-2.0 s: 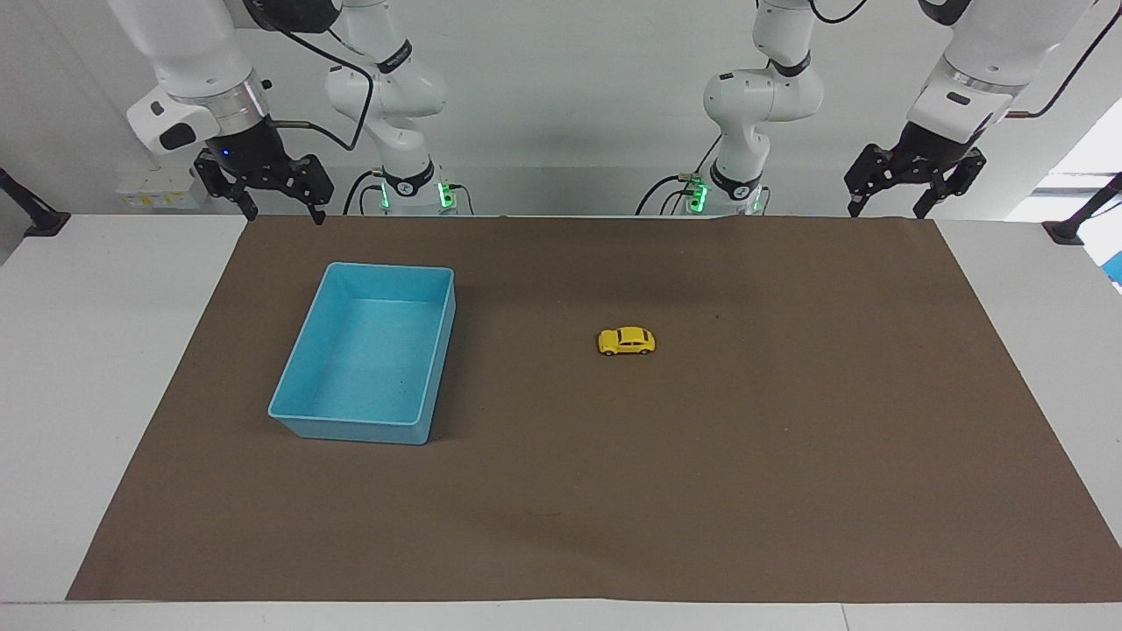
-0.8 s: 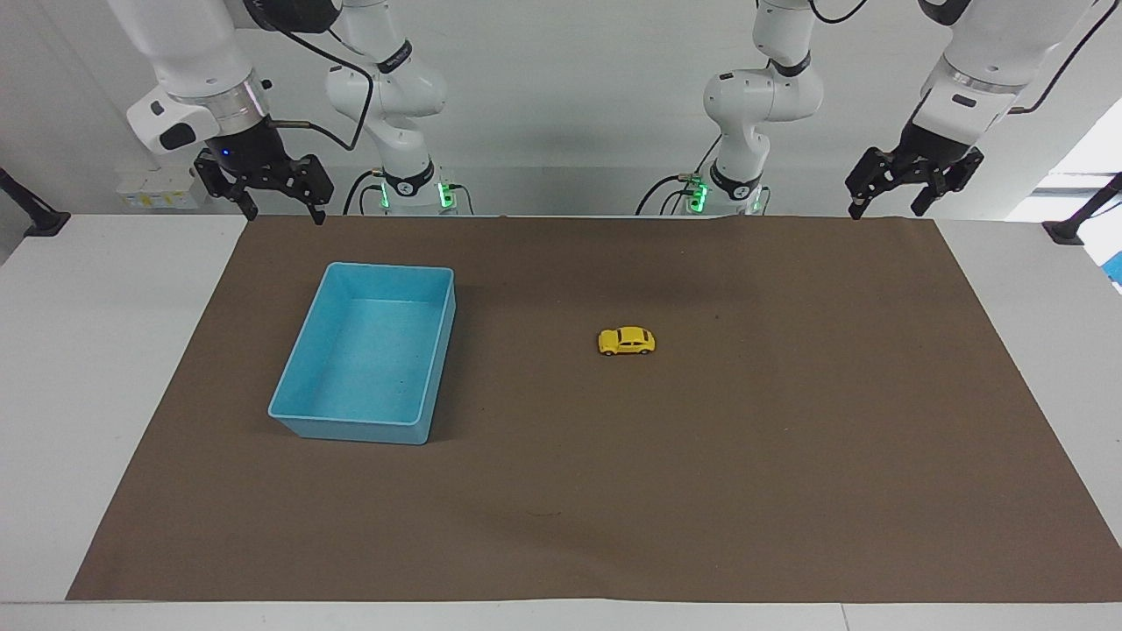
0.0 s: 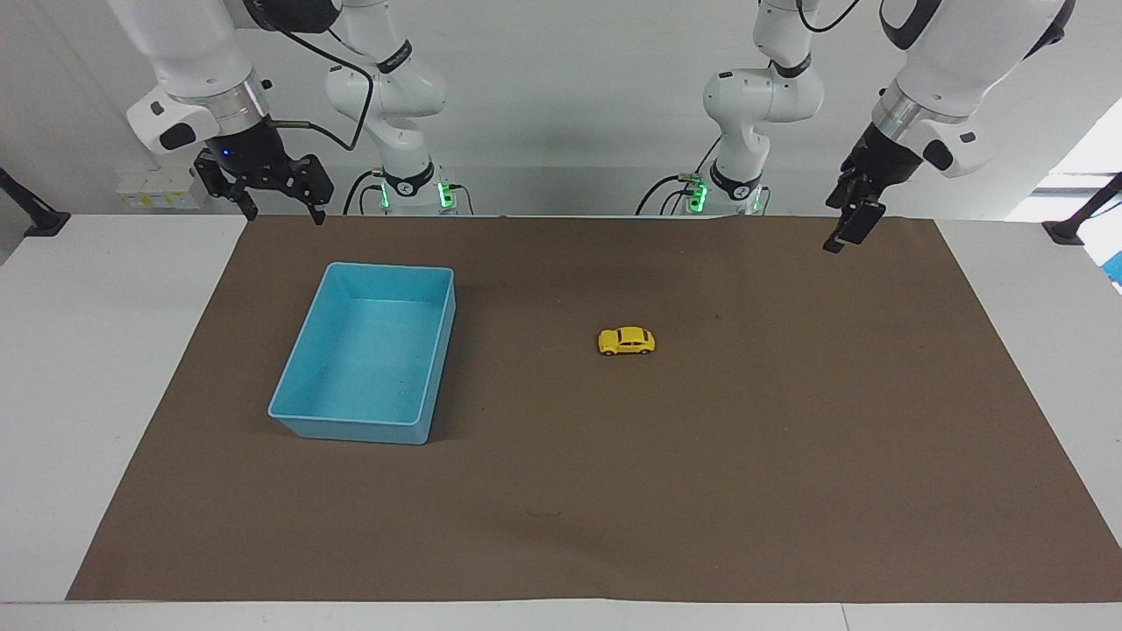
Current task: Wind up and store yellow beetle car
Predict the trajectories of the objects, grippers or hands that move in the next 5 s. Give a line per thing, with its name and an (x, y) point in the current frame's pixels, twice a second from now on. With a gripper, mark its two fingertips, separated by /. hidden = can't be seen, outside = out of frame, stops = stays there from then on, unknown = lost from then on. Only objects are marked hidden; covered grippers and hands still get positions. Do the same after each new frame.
yellow beetle toy car: (626, 340) (626, 340) (626, 340) (626, 340) (626, 340) (626, 340) (627, 342) (632, 342) (646, 343) (661, 345) (666, 345)
robot's left gripper: (834, 247)/(836, 207) (806, 286)/(783, 242) (745, 321)/(718, 279) (664, 350)/(642, 311) (650, 352)/(630, 316) (637, 356)/(619, 320) (632, 354)/(621, 331) (634, 351)/(626, 334) (649, 352)/(641, 335) (667, 355)/(657, 337) (672, 355)/(662, 337)

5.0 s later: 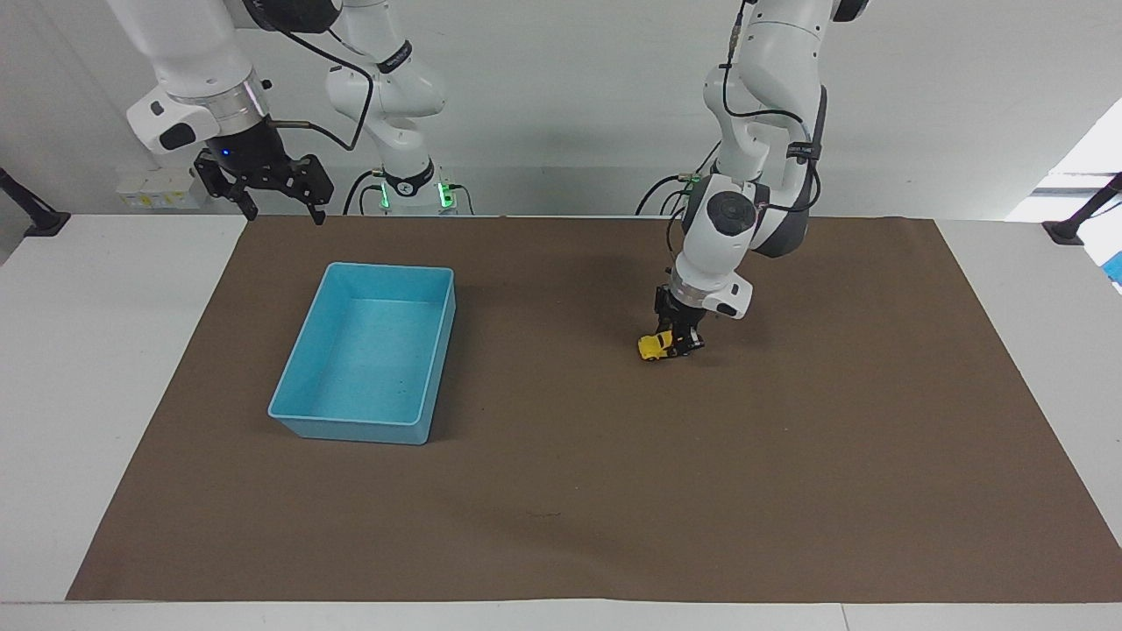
yellow beetle toy car: (666, 345) (675, 345) (685, 345) (689, 345) (671, 348) (581, 361) (495, 375) (475, 379) stops
robot's left gripper: (672, 355)/(662, 337) (680, 355)/(670, 337) (694, 354)/(683, 336) (695, 355)/(684, 337) (712, 370)/(688, 333) (714, 373)/(689, 334) (743, 374)/(710, 335) (771, 352)/(730, 314) (791, 336)/(760, 298) (823, 313)/(813, 277) (822, 272)/(849, 246)
robot's right gripper: (255, 215)/(318, 220) (255, 215)/(318, 220) (255, 215)/(318, 220) (255, 215)/(318, 220) (255, 215)/(318, 220) (255, 215)/(318, 220) (255, 215)/(318, 220) (254, 215)/(316, 219) (256, 212)/(318, 217) (294, 234)/(352, 242) (329, 251)/(372, 276)

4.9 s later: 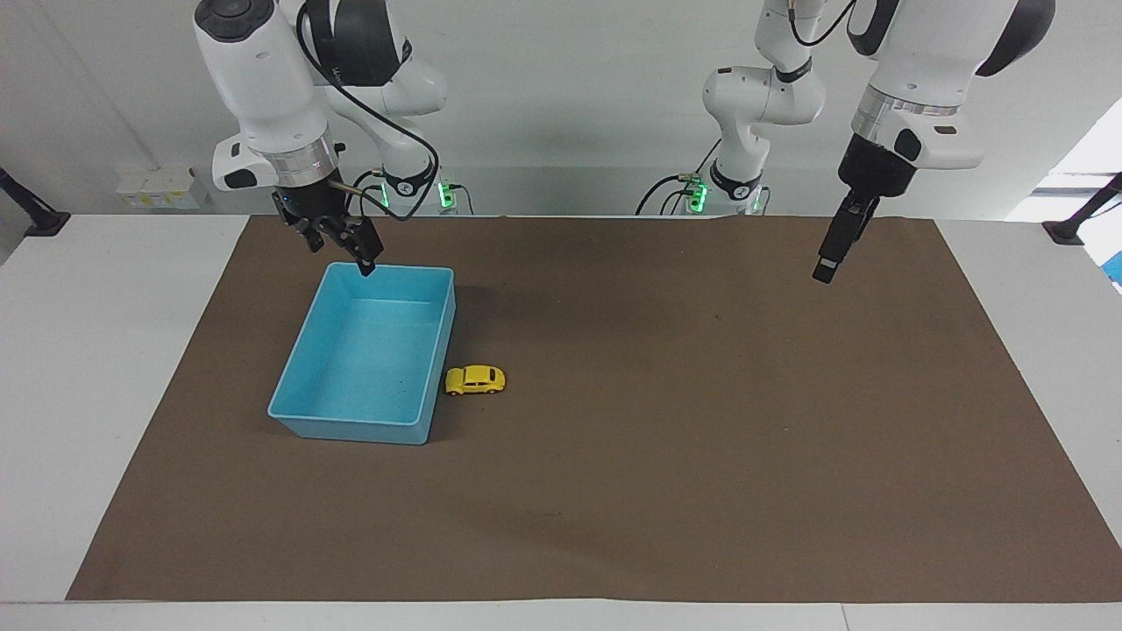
yellow beetle toy car: (475, 379) (475, 379) (475, 379) (475, 379) (475, 378) (476, 375) (476, 371) (473, 359) (471, 324) (446, 312) (399, 320)
robot's left gripper: (825, 278)/(843, 249) (841, 261)/(888, 247) (833, 245)/(893, 242) (836, 221)/(899, 226) (838, 220)/(902, 225) (838, 221)/(901, 226) (854, 223)/(916, 225) stops
robot's right gripper: (319, 249)/(367, 271) (367, 278)/(394, 314) (416, 309)/(420, 352) (457, 332)/(452, 373) (474, 344)/(472, 383) (472, 352)/(473, 389) (477, 364)/(479, 383) (472, 350)/(473, 370) (468, 312)/(473, 333) (444, 299)/(461, 316) (391, 306)/(416, 314)

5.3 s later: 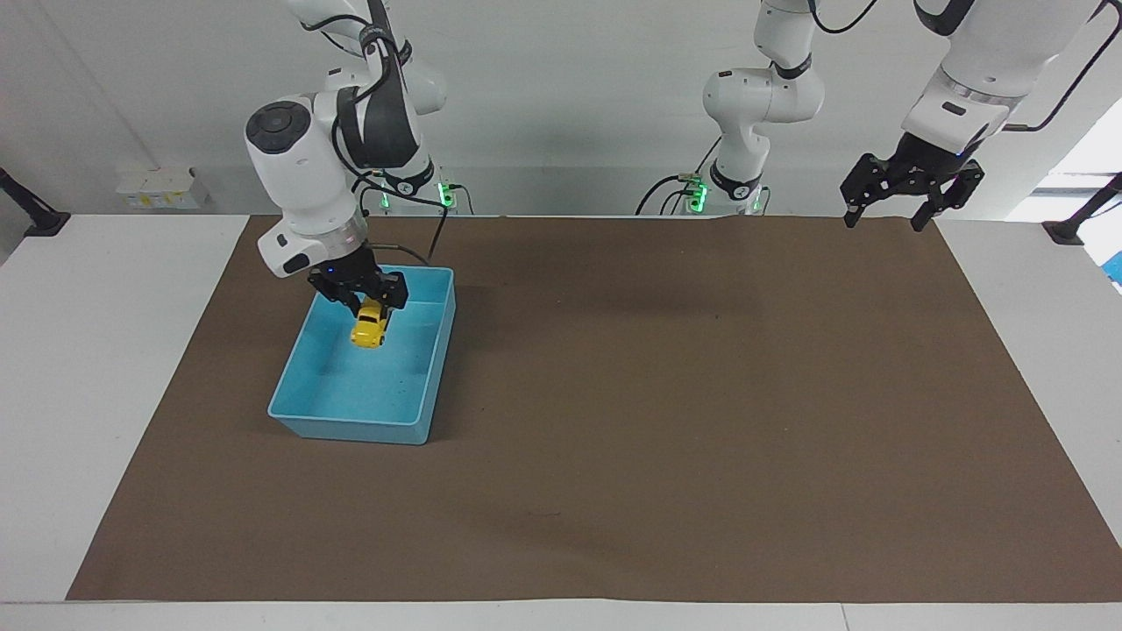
robot's right gripper: (361, 314)/(387, 316) (345, 308)/(371, 307) (350, 314)/(374, 312) (358, 321)/(382, 319) (371, 329)/(393, 326) (364, 333)/(409, 326) (315, 316)/(366, 312) (288, 267)/(343, 273) (281, 217)/(339, 227) (271, 190)/(331, 200) (270, 189)/(330, 198)

